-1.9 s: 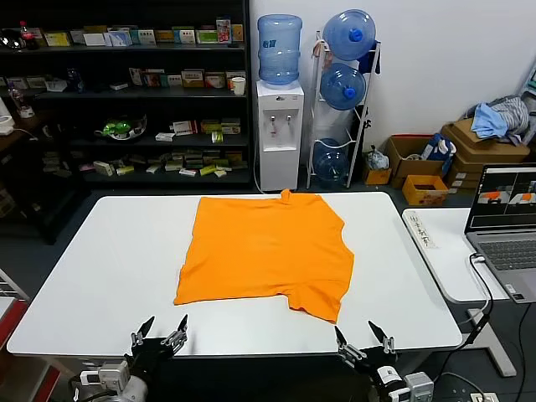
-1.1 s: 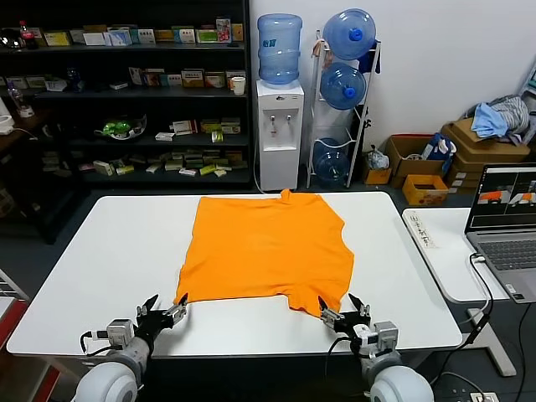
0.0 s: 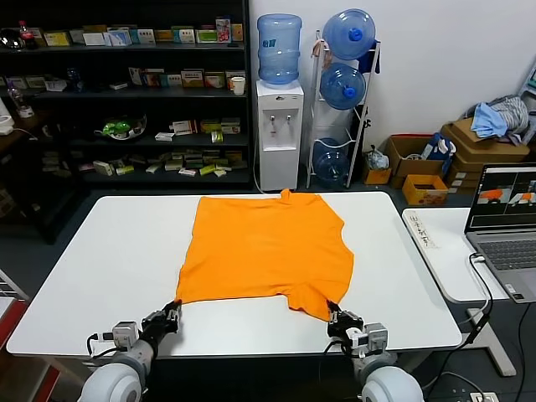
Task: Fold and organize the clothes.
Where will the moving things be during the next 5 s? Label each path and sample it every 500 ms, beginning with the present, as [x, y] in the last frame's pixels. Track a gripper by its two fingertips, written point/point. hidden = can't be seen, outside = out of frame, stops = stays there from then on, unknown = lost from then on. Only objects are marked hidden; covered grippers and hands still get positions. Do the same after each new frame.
orange T-shirt: [270, 252] [276, 266] [281, 270] [281, 259] [279, 253] stops
robot's left gripper: [176, 300]/[183, 299] [175, 305]/[177, 305] [182, 320]/[184, 320] [183, 281]/[185, 281] [190, 261]/[192, 261] [194, 249]/[196, 249] [179, 260]/[195, 260] [172, 288]/[201, 288] [175, 286]/[204, 285] [183, 286]/[205, 285] [191, 286]/[196, 286]
robot's right gripper: [336, 300]/[334, 300] [354, 313]/[351, 314] [364, 316]/[362, 316] [360, 263]/[357, 263] [351, 248]/[348, 248] [345, 246]/[341, 246] [364, 254]/[343, 255] [385, 276]/[355, 277] [382, 280]/[353, 280] [370, 280]/[355, 280] [364, 280]/[362, 280]

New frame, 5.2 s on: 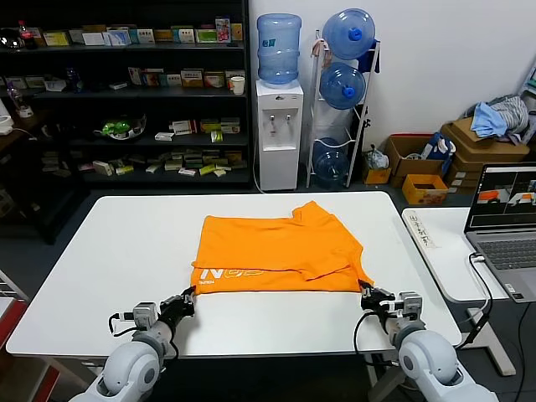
orange T-shirt: [279, 253] [279, 261] [281, 282] [286, 296] [286, 296] [286, 296] [286, 296] [286, 296] [286, 295] [286, 295] [286, 301]
robot's left gripper: [195, 286]/[196, 286] [183, 284]/[185, 284] [179, 315]/[180, 314] [161, 316]/[177, 315] [155, 263]/[184, 261] [171, 250]/[197, 249] [184, 249]/[209, 248] [191, 251]/[211, 250] [201, 251]/[207, 250] [202, 242]/[203, 242] [200, 249]/[202, 249]
robot's right gripper: [366, 279]/[364, 279] [378, 287]/[375, 286] [394, 324]/[392, 323] [403, 300]/[385, 301] [383, 236]/[354, 234] [352, 230]/[327, 229] [346, 232]/[321, 232] [337, 236]/[322, 236] [330, 236]/[328, 236] [335, 232]/[333, 232] [352, 248]/[350, 248]

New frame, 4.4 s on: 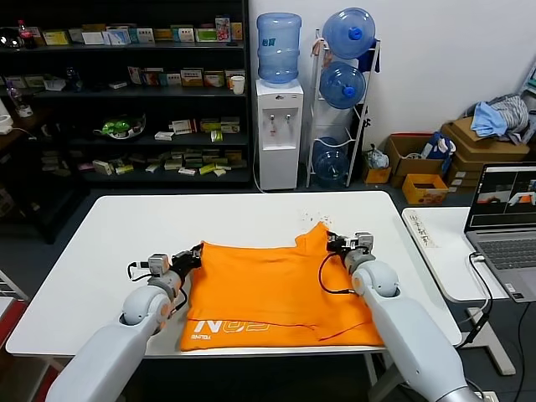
orange T-shirt: [286, 294] [286, 300] [286, 306] [288, 312] [289, 313] [290, 313] [290, 313] [290, 313] [280, 310] [257, 307] [188, 302]
robot's left gripper: [203, 244]/[204, 244] [199, 246]/[201, 246] [200, 261]/[202, 261] [198, 273]/[199, 274] [192, 281]/[202, 282] [181, 300]/[210, 302] [178, 301]/[209, 302] [191, 306]/[210, 306] [201, 306]/[203, 306] [177, 286]/[179, 286] [93, 281]/[95, 281]
robot's right gripper: [334, 231]/[332, 231] [348, 244]/[346, 244] [362, 266]/[360, 266] [367, 278]/[364, 278] [377, 282]/[362, 283] [400, 288]/[367, 290] [405, 291]/[371, 293] [407, 291]/[373, 293] [406, 291]/[372, 293] [402, 288]/[368, 289] [393, 285]/[360, 287]

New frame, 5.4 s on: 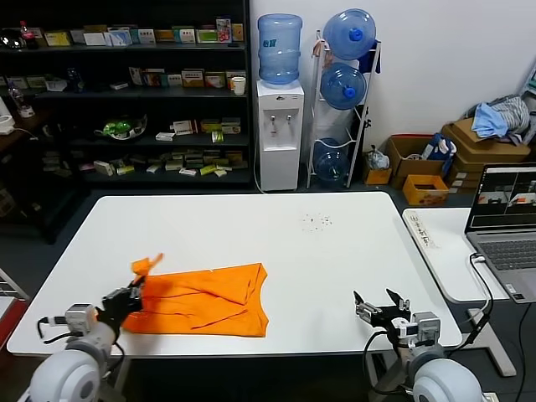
orange T-shirt: [198, 301] [212, 301] [214, 301] [215, 301] [215, 301] [215, 301] [215, 301] [215, 301] [215, 301] [218, 301] [207, 295]
robot's left gripper: [134, 275]/[137, 275] [203, 281]/[205, 281] [221, 278]/[223, 277] [231, 274]/[233, 274] [229, 281]/[243, 277] [168, 288]/[197, 282] [156, 291]/[183, 290] [158, 292]/[184, 293] [165, 294]/[184, 296] [177, 298]/[181, 298] [180, 280]/[183, 280]

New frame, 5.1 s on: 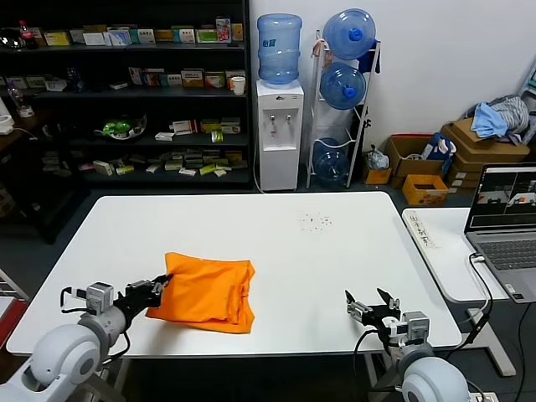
orange T-shirt: [204, 293] [142, 283] [102, 271] [109, 271] [174, 281] [234, 281] [258, 279] [263, 281] [267, 283] stops
robot's left gripper: [175, 276]/[178, 276] [116, 264]/[118, 265] [71, 244]/[73, 245] [91, 247]/[94, 248] [187, 262]/[189, 262] [256, 266]/[258, 265] [285, 262]/[287, 261] [280, 255]/[291, 252] [213, 263]/[241, 262] [165, 285]/[199, 287] [163, 289]/[200, 295]
robot's right gripper: [384, 290]/[352, 291] [383, 286]/[351, 288] [381, 285]/[349, 287] [384, 288]/[351, 289] [388, 295]/[356, 295] [387, 296]/[355, 295] [385, 294]/[353, 293] [387, 288]/[355, 288] [393, 274]/[360, 277] [413, 277]/[378, 280] [421, 280]/[385, 284]

